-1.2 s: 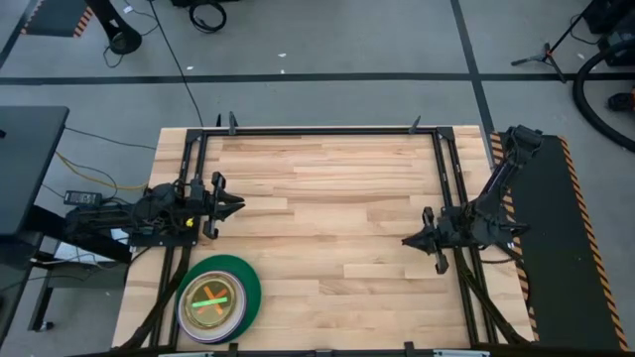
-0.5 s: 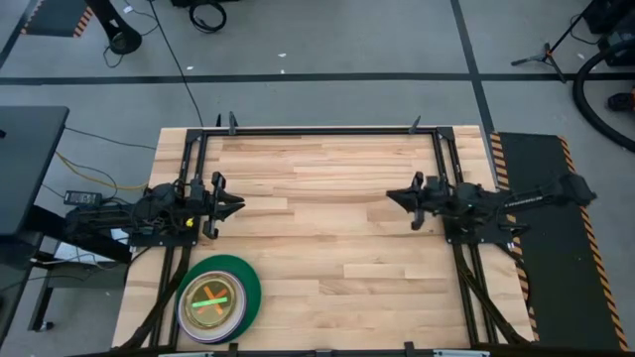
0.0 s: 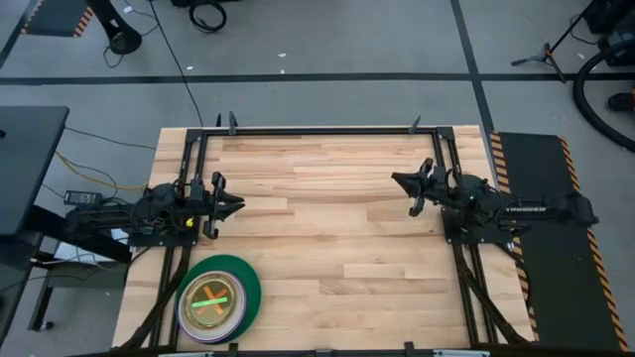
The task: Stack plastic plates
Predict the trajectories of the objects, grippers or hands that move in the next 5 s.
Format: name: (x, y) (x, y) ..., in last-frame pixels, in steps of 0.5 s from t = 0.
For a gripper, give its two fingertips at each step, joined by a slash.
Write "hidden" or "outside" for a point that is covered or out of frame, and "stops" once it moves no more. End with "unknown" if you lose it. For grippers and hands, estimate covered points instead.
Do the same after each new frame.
robot's right gripper: (392, 174)/(392, 173) (402, 179)/(402, 178) (397, 182)/(397, 181) (397, 183)/(397, 183) (396, 183)/(396, 183) (395, 194)/(395, 193) (396, 205)/(396, 205) stops

